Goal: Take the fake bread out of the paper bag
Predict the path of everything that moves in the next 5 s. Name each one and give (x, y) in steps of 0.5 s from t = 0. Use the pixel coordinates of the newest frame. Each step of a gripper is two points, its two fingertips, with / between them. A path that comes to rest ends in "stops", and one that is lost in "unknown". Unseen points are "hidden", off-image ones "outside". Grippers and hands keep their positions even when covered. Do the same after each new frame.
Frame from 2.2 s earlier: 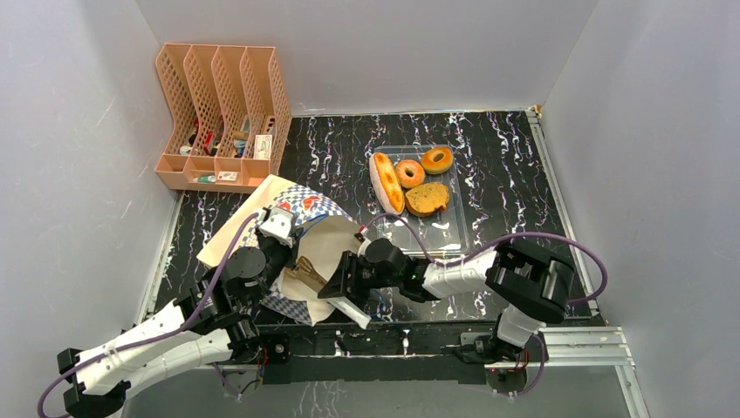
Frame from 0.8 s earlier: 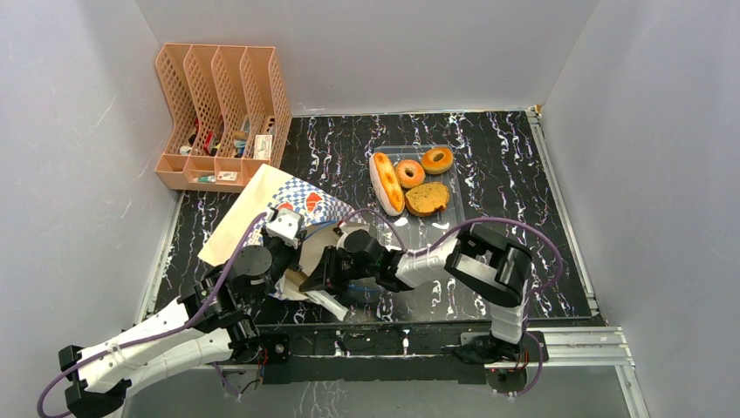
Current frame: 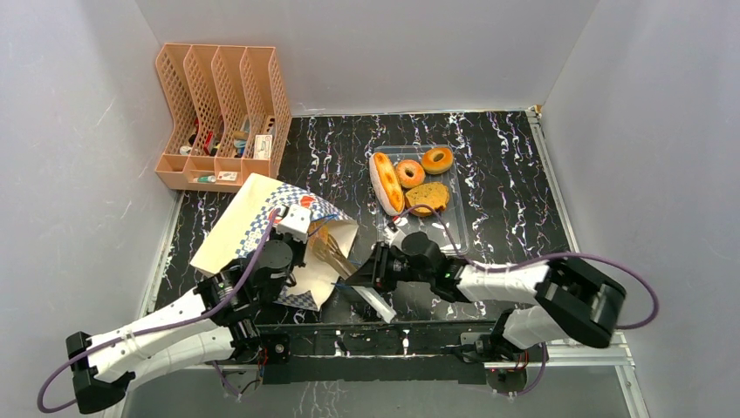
checkered paper bag: (275, 241) (289, 241) (309, 248) (322, 262) (338, 266) (354, 240) (348, 219) (347, 214) (348, 213) (356, 209) (358, 209)
metal tongs: (354, 277) (385, 254) (412, 224) (418, 212) (422, 204) (421, 212) (425, 217) (424, 231) (423, 255) (424, 270) (426, 276)
pinkish oval bread roll: (319, 237) (360, 196) (396, 153) (406, 151) (412, 152) (408, 163) (408, 169) stops
robot's left gripper: (302, 227)/(302, 227) (300, 212)/(300, 212) (291, 207)/(291, 207) (306, 219)/(306, 219) (319, 238)/(319, 238) (323, 214)/(323, 214) (321, 197)/(321, 197) (303, 190)/(303, 190) (301, 190)/(301, 190) (310, 191)/(310, 191) (315, 187)/(315, 187)
robot's right gripper: (347, 283)/(350, 284) (380, 282)/(383, 283) (402, 268)/(405, 269) (419, 206)/(423, 208) (422, 200)/(425, 203) (415, 201)/(417, 203) (415, 213)/(420, 219) (417, 212)/(422, 218) (422, 215)/(428, 221) (426, 216)/(432, 221) (418, 232)/(427, 236)

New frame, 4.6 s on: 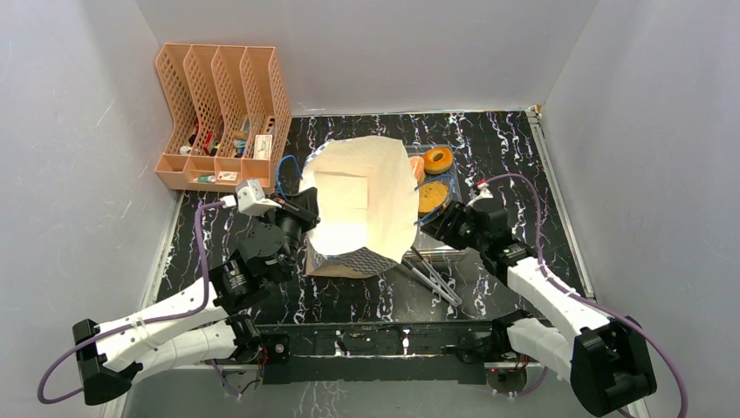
checkered paper bag: (358, 208) (357, 209) (344, 217) (334, 224) (328, 228) (322, 233) (313, 234) stops
metal tongs: (424, 272) (427, 277) (415, 272) (412, 272) (416, 272) (427, 256) (453, 238) (474, 218) (491, 200) (492, 193) (490, 187)
robot's left gripper: (313, 187)/(313, 187) (313, 190)/(313, 190) (301, 200)/(303, 199) (288, 212)/(299, 203) (280, 213)/(297, 200) (275, 219)/(297, 202) (268, 230)/(288, 212) (268, 231)/(289, 214) (267, 232)/(287, 215) (272, 231)/(295, 215) (274, 229)/(296, 215)
robot's right gripper: (423, 228)/(431, 231) (414, 245)/(423, 247) (412, 247)/(418, 247) (418, 251)/(418, 251) (424, 253)/(424, 253) (430, 231)/(431, 231) (475, 206)/(476, 206) (502, 192)/(502, 192) (514, 182)/(514, 182) (501, 172)/(517, 182) (471, 150)/(493, 161)

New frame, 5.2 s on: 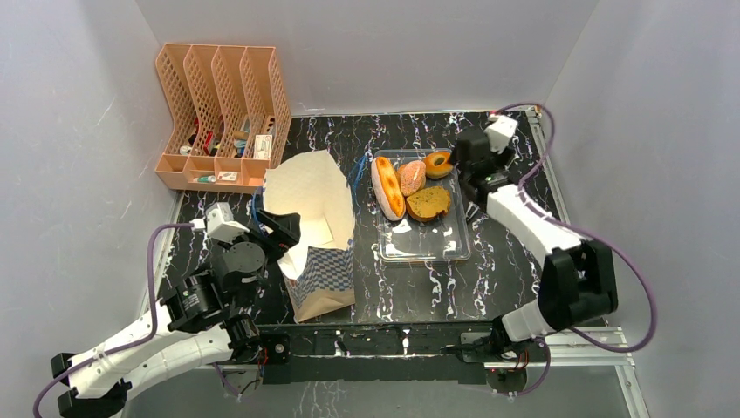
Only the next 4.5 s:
checkered paper bag: (313, 233) (318, 230) (334, 219) (346, 209) (348, 195) (336, 168) (334, 150) (334, 136) stops
robot's left gripper: (274, 229)/(297, 214) (286, 222)/(310, 209) (305, 201)/(329, 187) (313, 190)/(336, 176) (314, 188)/(338, 176) (304, 193)/(328, 181) (290, 205)/(314, 193) (280, 223)/(303, 209) (275, 220)/(299, 204) (266, 195)/(298, 186)
robot's right gripper: (465, 152)/(488, 163) (424, 188)/(449, 193) (401, 223)/(428, 224) (377, 294)/(393, 289) (360, 289)/(360, 289) (348, 253)/(348, 253) (331, 227)/(331, 227) (323, 188)/(323, 188) (356, 204)/(373, 201) (478, 158)/(506, 171)

